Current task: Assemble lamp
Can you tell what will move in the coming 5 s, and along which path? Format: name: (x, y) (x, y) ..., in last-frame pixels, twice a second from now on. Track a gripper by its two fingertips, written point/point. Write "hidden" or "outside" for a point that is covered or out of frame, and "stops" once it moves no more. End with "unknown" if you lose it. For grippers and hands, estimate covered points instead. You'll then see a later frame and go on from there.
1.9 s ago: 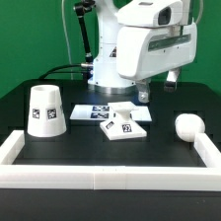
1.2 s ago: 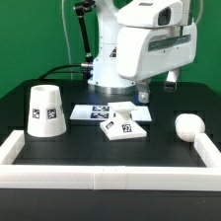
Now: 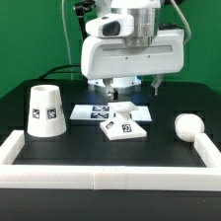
white square lamp base: (123, 123) (123, 123) (123, 123) (123, 123) (123, 123) (124, 124) (132, 131) (137, 139) (147, 144) (166, 148) (179, 153)
gripper: (115, 99)/(147, 96) (111, 102)/(142, 99) (108, 107)/(137, 103) (107, 112)/(136, 108) (109, 114)/(133, 111) (110, 114)/(133, 111) (121, 123)/(144, 119) (125, 133)/(151, 129) (130, 131)/(158, 130) (151, 137)/(181, 136) (163, 144)/(194, 142)

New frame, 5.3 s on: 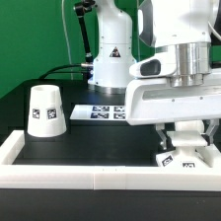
gripper: (171, 148)/(202, 146) (168, 150)/(204, 147) (164, 133)/(203, 130) (170, 111)/(207, 108) (177, 112)/(213, 109) (175, 115)/(210, 113) (173, 118)/(207, 117) (172, 120)/(206, 119) (172, 126)/(205, 125) (172, 132)/(204, 131) (174, 132)/(201, 131)

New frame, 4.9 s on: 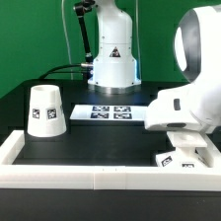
white lamp bulb: (189, 127) (183, 117) (171, 91) (172, 93) (171, 88) (167, 92) (166, 95) (175, 96) (184, 97) (190, 98) (191, 105)
gripper: (174, 132)/(201, 131) (170, 126)/(197, 124) (154, 95)/(183, 91) (154, 98)/(184, 93) (154, 90)/(186, 87) (150, 89)/(183, 87) (147, 88)/(181, 87) (168, 90)/(199, 90) (167, 90)/(197, 91) (174, 91)/(205, 92) (179, 98)/(208, 98)

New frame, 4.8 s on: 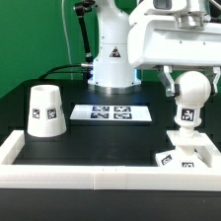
white square lamp base: (185, 155) (184, 153) (182, 154) (182, 155) (179, 155) (179, 155) (179, 155) (180, 155) (181, 155) (187, 155) (187, 156)
white lamp bulb: (191, 102) (191, 110) (188, 112) (184, 112) (181, 113) (185, 113) (186, 114) (185, 114) (185, 114) (190, 113) (190, 114)
gripper: (177, 95)/(206, 95) (176, 104)/(205, 104) (172, 105)/(202, 106) (164, 101)/(200, 102) (161, 91)/(199, 92) (169, 100)/(206, 97) (167, 107)/(203, 102) (169, 110)/(198, 105) (168, 110)/(201, 106) (173, 107)/(209, 107) (176, 106)/(207, 110)

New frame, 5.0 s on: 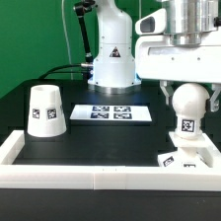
gripper: (176, 106)/(207, 110) (183, 104)/(203, 111) (185, 104)/(203, 112) (176, 106)/(210, 111) (167, 109)/(210, 109) (167, 111)/(209, 107) (178, 112)/(210, 107) (184, 114)/(201, 107) (186, 114)/(195, 108) (185, 114)/(199, 108) (176, 112)/(205, 109)

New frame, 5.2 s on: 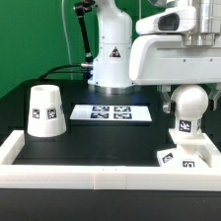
gripper: (173, 112)/(205, 110) (168, 111)/(204, 111) (170, 110)/(204, 113) (176, 109)/(201, 116) (177, 109)/(203, 117) (172, 112)/(212, 114) (164, 114)/(208, 112) (169, 116)/(207, 111) (177, 117)/(200, 110) (188, 116)/(194, 108) (188, 116)/(191, 109)

